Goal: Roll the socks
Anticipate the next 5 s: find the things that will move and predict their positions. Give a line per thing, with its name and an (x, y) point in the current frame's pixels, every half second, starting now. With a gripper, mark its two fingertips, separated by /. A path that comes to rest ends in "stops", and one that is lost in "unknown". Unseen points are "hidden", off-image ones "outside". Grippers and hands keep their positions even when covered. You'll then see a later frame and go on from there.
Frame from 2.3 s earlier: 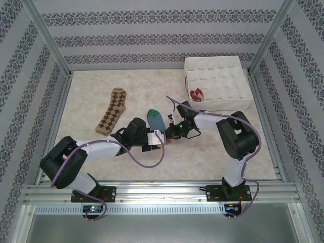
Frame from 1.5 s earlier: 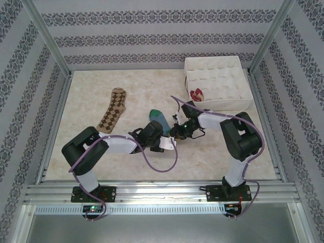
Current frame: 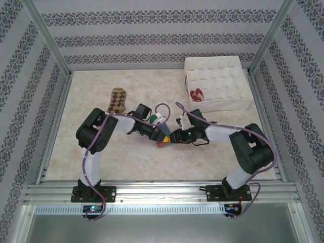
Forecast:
blue sock with green toe: (161, 131) (160, 129) (158, 128) (161, 127) (166, 126) (165, 128) (164, 128) (164, 128) (163, 126) (163, 125) (165, 129)
robot's left gripper: (167, 140)/(168, 140) (160, 134)/(161, 139) (161, 140)/(161, 147) (163, 138)/(163, 144) (167, 139)/(167, 139) (165, 139)/(165, 139) (166, 136)/(166, 136) (164, 136)/(164, 137) (163, 138)/(164, 146) (166, 136)/(166, 140) (169, 142)/(169, 142)
robot's right gripper: (169, 140)/(174, 141) (168, 140)/(169, 140) (168, 140)/(169, 141) (168, 140)/(169, 141) (171, 140)/(176, 141) (174, 137)/(181, 137) (171, 135)/(177, 135) (171, 135)/(172, 135) (171, 136)/(172, 136) (171, 136)/(172, 137) (174, 141)/(181, 142)

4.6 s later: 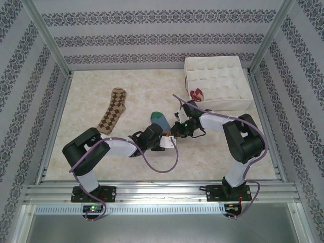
blue sock with green toe: (163, 125) (165, 130) (163, 132) (162, 131) (162, 131) (162, 130) (163, 130) (166, 133) (167, 135) (168, 134) (170, 133)
robot's left gripper: (167, 138)/(167, 138) (168, 142)/(168, 142) (165, 140)/(165, 140) (164, 137)/(165, 138) (162, 134)/(164, 142) (162, 137)/(164, 145) (164, 140)/(164, 140) (166, 142)/(166, 143) (165, 141)/(165, 141) (168, 137)/(168, 138) (166, 135)/(167, 138)
robot's right gripper: (171, 136)/(173, 136) (174, 138)/(181, 139) (169, 134)/(176, 134) (168, 135)/(169, 135) (169, 136)/(170, 136) (168, 136)/(169, 136) (167, 136)/(171, 136) (170, 133)/(177, 133) (170, 138)/(176, 137) (173, 137)/(174, 136) (174, 139)/(174, 139)

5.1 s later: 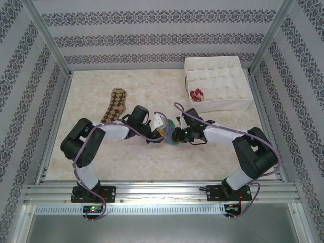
robot's left gripper: (164, 134)/(165, 138) (167, 137)/(167, 146) (170, 136)/(170, 141) (171, 139)/(171, 139) (168, 136)/(168, 136) (167, 134)/(167, 135) (160, 130)/(163, 136) (163, 137)/(163, 147) (171, 140)/(171, 140) (171, 141)/(171, 141) (169, 137)/(169, 139)
robot's right gripper: (173, 139)/(173, 139) (172, 139)/(172, 139) (172, 138)/(174, 139) (175, 136)/(182, 137) (173, 134)/(180, 135) (169, 133)/(171, 133) (170, 134)/(170, 134) (169, 135)/(170, 135) (173, 138)/(177, 138) (175, 139)/(182, 140) (171, 136)/(172, 136)

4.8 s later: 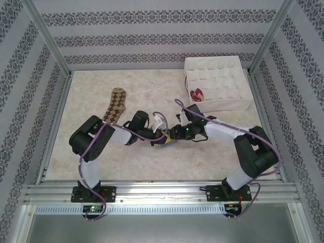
blue sock with green toe: (169, 138) (168, 136) (167, 134) (169, 134) (169, 134) (168, 133) stops
robot's left gripper: (170, 139)/(170, 139) (164, 132)/(166, 139) (165, 137)/(165, 146) (168, 139)/(168, 139) (165, 132)/(165, 132) (166, 131)/(166, 132) (164, 131)/(165, 132) (159, 126)/(162, 133) (163, 133)/(164, 136) (163, 134)/(163, 134) (162, 132)/(162, 132)
robot's right gripper: (170, 136)/(176, 137) (171, 136)/(172, 136) (170, 136)/(171, 136) (173, 136)/(181, 138) (176, 130)/(185, 134) (170, 126)/(180, 128) (167, 127)/(172, 127) (166, 127)/(171, 128) (165, 129)/(173, 130) (167, 124)/(177, 127) (166, 123)/(176, 128)

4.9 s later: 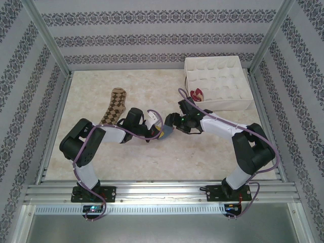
blue sock with green toe: (167, 132) (165, 132) (164, 133) (163, 133) (173, 115) (198, 83) (212, 80) (216, 84) (216, 86) stops
robot's left gripper: (162, 132)/(162, 133) (162, 132)/(162, 132) (162, 132)/(162, 132) (160, 132)/(160, 132) (159, 121)/(162, 124) (171, 91)/(174, 95) (194, 92)/(197, 95) (192, 94)/(195, 97) stops
robot's right gripper: (167, 123)/(177, 128) (164, 125)/(173, 130) (161, 127)/(170, 133) (163, 127)/(164, 128) (168, 113)/(170, 113) (201, 72)/(203, 72) (215, 73)/(217, 72) (215, 77)/(218, 76) (219, 78)/(221, 77) (213, 82)/(215, 81) (218, 82)/(220, 81)

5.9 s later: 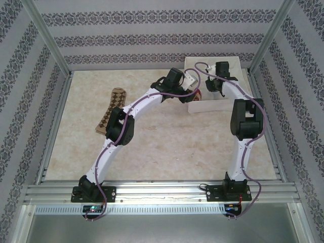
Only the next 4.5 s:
robot's left gripper: (190, 93)/(193, 96) (189, 93)/(192, 96) (188, 92)/(191, 95) (188, 92)/(191, 95) (188, 92)/(191, 95) (186, 88)/(196, 97) (145, 86)/(159, 93) (87, 109)/(106, 105) (74, 136)/(93, 128) (77, 140)/(96, 133)
robot's right gripper: (210, 84)/(215, 83) (210, 83)/(213, 82) (210, 83)/(212, 82) (210, 85)/(218, 84) (211, 77)/(222, 76) (201, 73)/(211, 72) (179, 87)/(189, 85) (124, 112)/(130, 108) (100, 118)/(103, 115) (107, 127)/(111, 124)

